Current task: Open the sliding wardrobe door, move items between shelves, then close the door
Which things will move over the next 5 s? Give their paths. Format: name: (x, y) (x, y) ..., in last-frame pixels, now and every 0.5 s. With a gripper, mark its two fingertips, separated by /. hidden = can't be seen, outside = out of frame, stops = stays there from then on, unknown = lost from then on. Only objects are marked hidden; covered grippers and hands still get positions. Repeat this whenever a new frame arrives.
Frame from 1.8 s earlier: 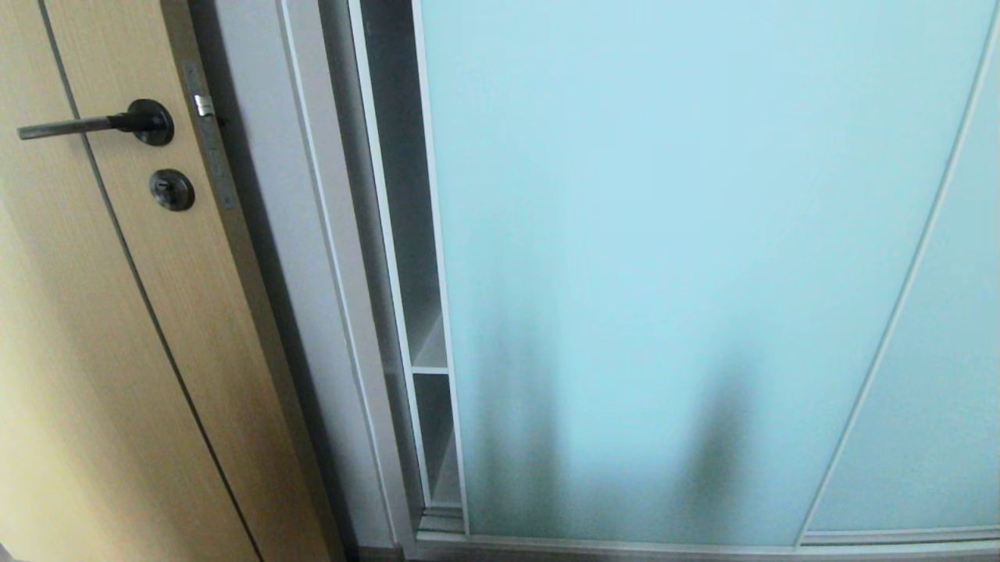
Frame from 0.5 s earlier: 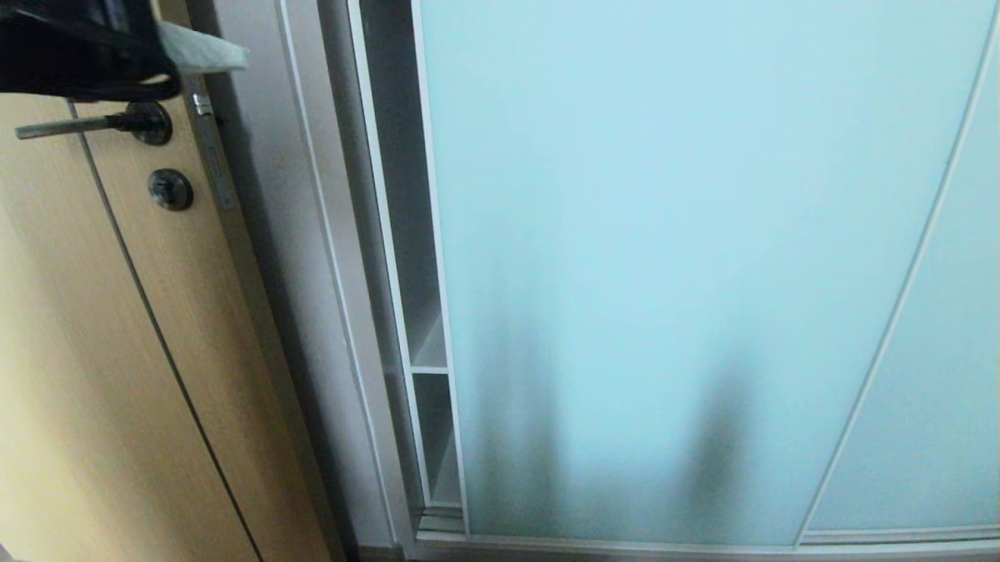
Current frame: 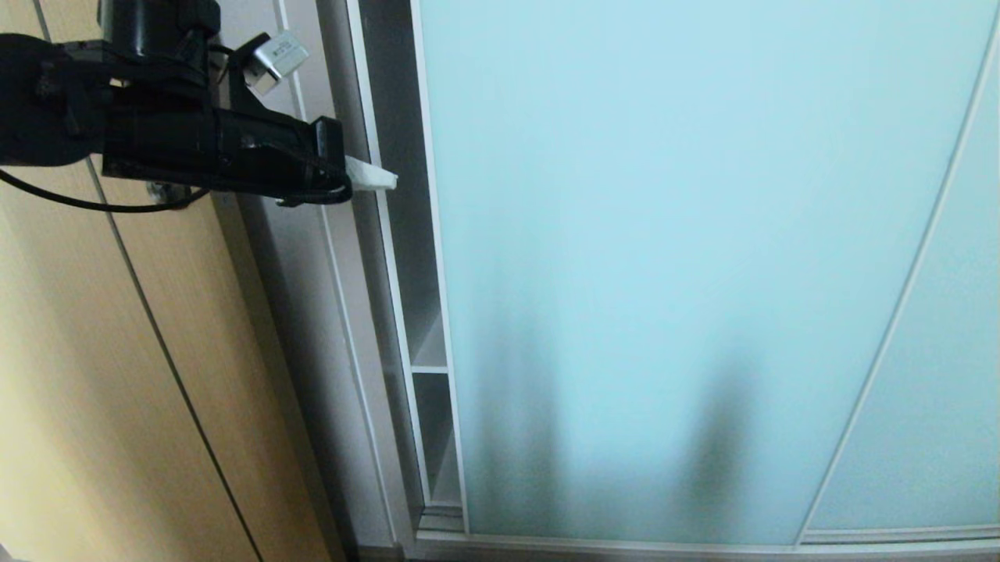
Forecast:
robot's left gripper: (383, 178)/(384, 178) (413, 204)/(414, 204) (431, 237)/(431, 237) (432, 246)/(433, 246) (435, 248)/(435, 248) (436, 257)/(436, 256) (446, 263)/(447, 263) (444, 270)/(445, 270) (431, 268)/(432, 268) (422, 263)/(423, 263) (442, 265)/(443, 264)

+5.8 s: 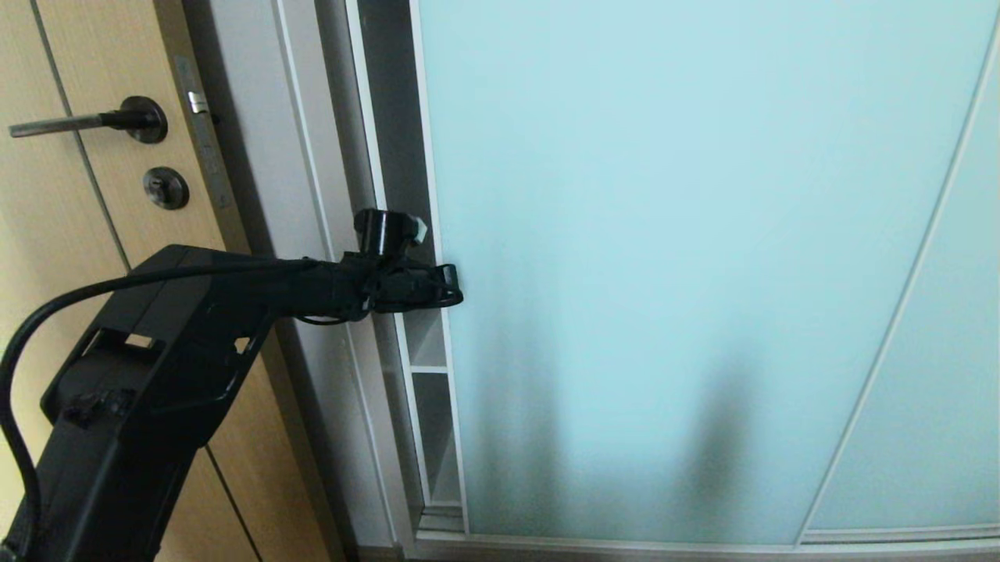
light blue sliding wardrobe door: (681, 250) (680, 250) (663, 249) (639, 248) (616, 247) (629, 247) stops
robot's left gripper: (450, 284)/(450, 284) (446, 289)/(447, 288) (429, 285)/(430, 284) (407, 281)/(408, 281) (408, 262)/(409, 262) (416, 273)/(417, 273) (412, 262)/(412, 262) (410, 208)/(411, 208) (290, 158)/(291, 158) (22, 204)/(24, 203) outside

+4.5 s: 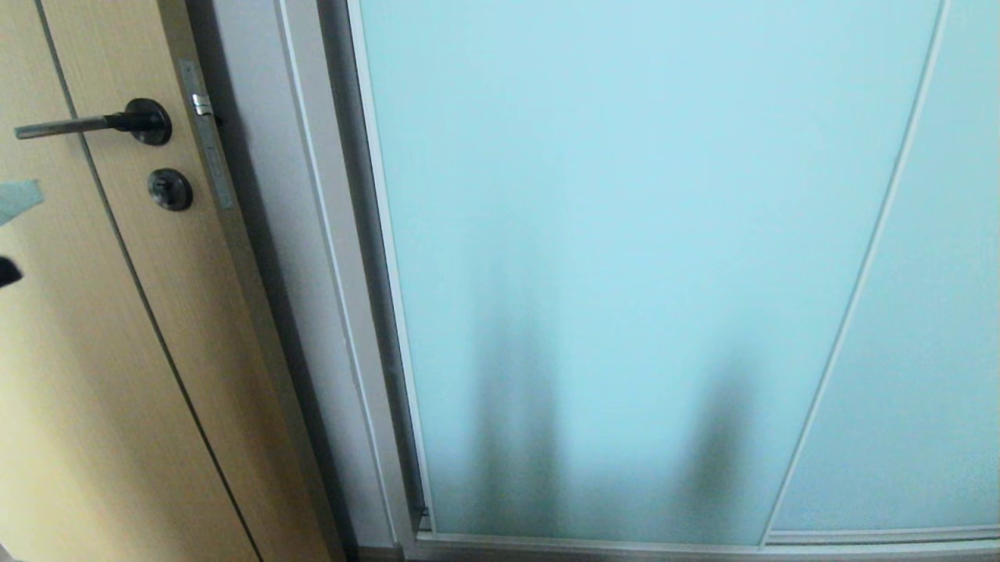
robot's left gripper: (40, 191)/(42, 190) outside outside outside outside stops

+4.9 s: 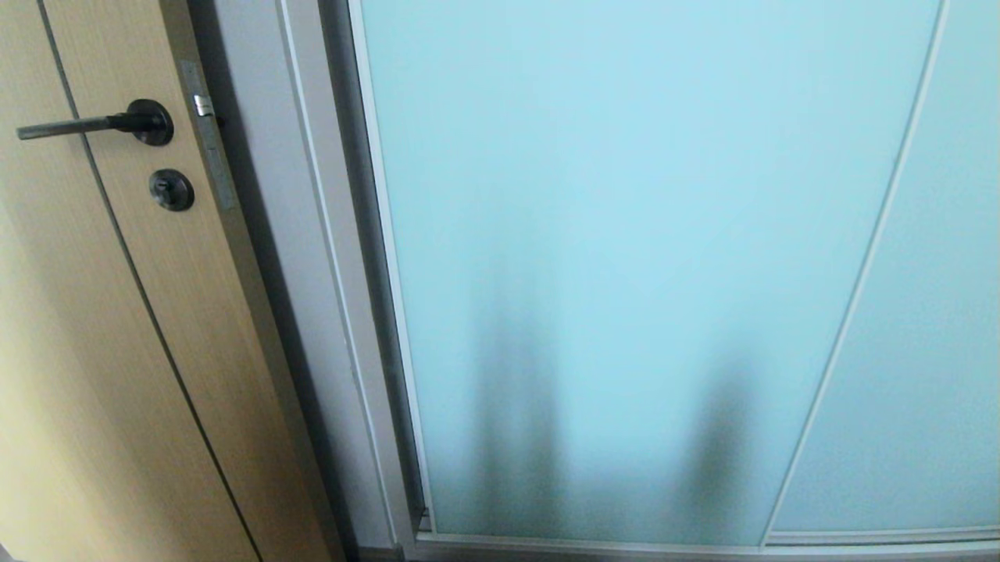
robot's left gripper: outside outside outside outside outside (89, 114)/(91, 115) (195, 162)/(197, 162) (235, 201)/(237, 201) (263, 194)/(264, 194) (290, 197)/(292, 197) (311, 203)/(312, 203)

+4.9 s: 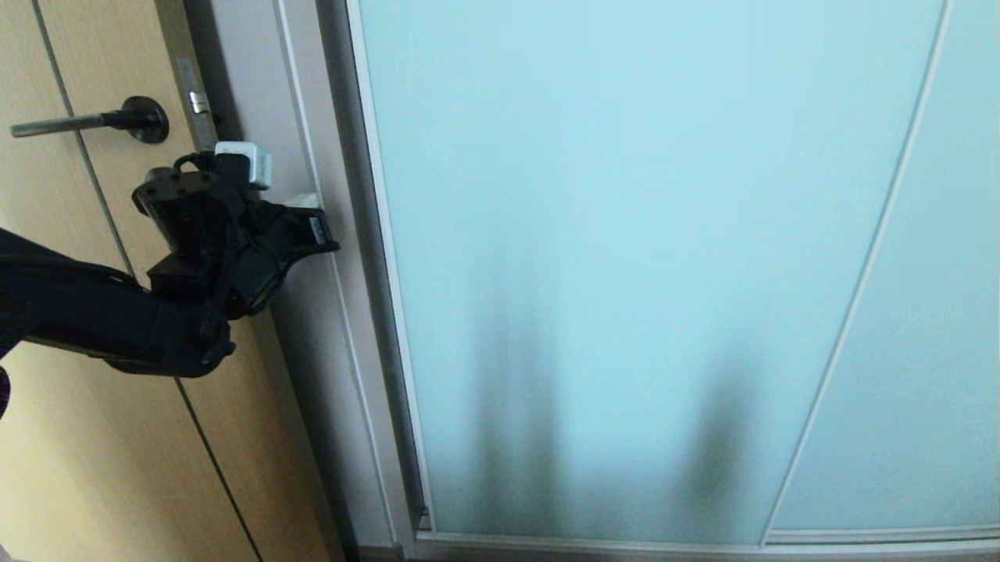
robot's left gripper: (306, 200)/(307, 201) (327, 201)/(328, 201) (344, 201)/(345, 201) (365, 204)/(366, 204) (394, 200)/(395, 200) (369, 187)/(371, 187) (326, 147)/(328, 147) (325, 166)/(326, 166) (345, 185)/(346, 185) (359, 198)/(360, 198) (367, 205)/(368, 206)

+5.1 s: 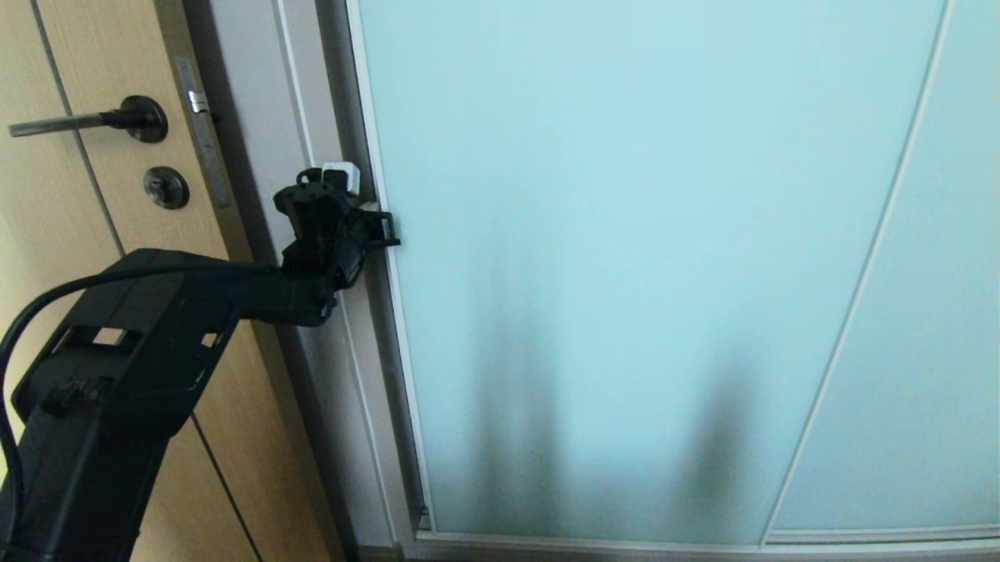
light blue sliding wardrobe door: (630, 247) (641, 248) (679, 250) (731, 256) (770, 261) (799, 267) (820, 272) (835, 276) (848, 279) (860, 282) (871, 286)
robot's left gripper: (369, 206)/(370, 206) (388, 210)/(389, 210) (427, 216)/(428, 216) (473, 220)/(474, 220) (523, 238)/(523, 239) (581, 267)/(581, 268) (565, 229)/(566, 230) (424, 151)/(425, 152) (147, 108)/(149, 108) outside outside

